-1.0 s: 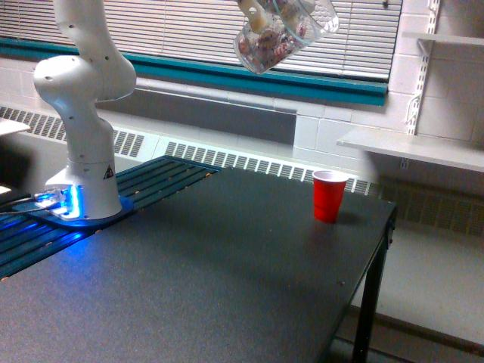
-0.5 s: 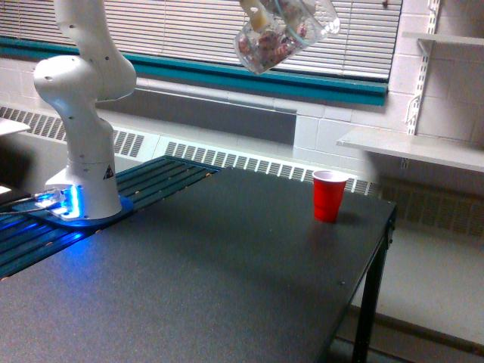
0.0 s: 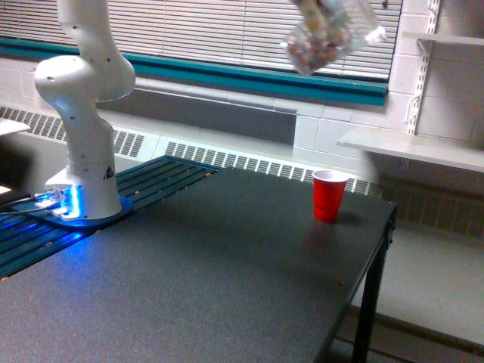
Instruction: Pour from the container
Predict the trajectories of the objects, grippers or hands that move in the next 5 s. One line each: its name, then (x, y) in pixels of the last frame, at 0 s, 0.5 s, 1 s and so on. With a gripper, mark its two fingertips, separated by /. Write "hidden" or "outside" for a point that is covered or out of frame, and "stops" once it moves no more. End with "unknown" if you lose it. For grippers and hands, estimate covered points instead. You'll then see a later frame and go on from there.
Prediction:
clear plastic container: (334, 34) (374, 54) (371, 73) (350, 93) (337, 111) (331, 123) (324, 135) (314, 137) (306, 143) (306, 146) (308, 150)
small reddish candies: (318, 48) (358, 68) (356, 83) (336, 103) (326, 121) (320, 131) (314, 141) (305, 144) (297, 149) (297, 152) (298, 155)
gripper: (322, 40)/(324, 42) (368, 60)/(368, 61) (364, 77)/(364, 79) (345, 98)/(345, 99) (333, 117)/(332, 118) (327, 133)/(327, 133) (322, 138)/(322, 137) (313, 139)/(312, 139) (303, 145)/(303, 144) (305, 149)/(305, 148) (306, 154)/(305, 153)

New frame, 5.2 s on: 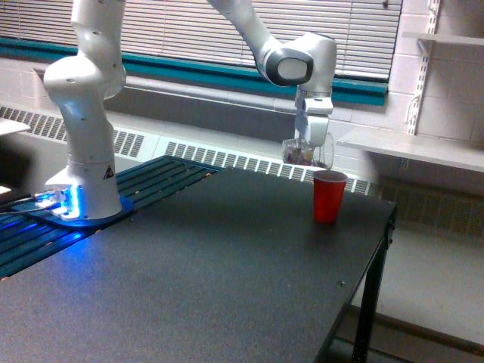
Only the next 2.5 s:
small reddish candies: (299, 156) (297, 156) (295, 156) (293, 157) (304, 161) (314, 166)

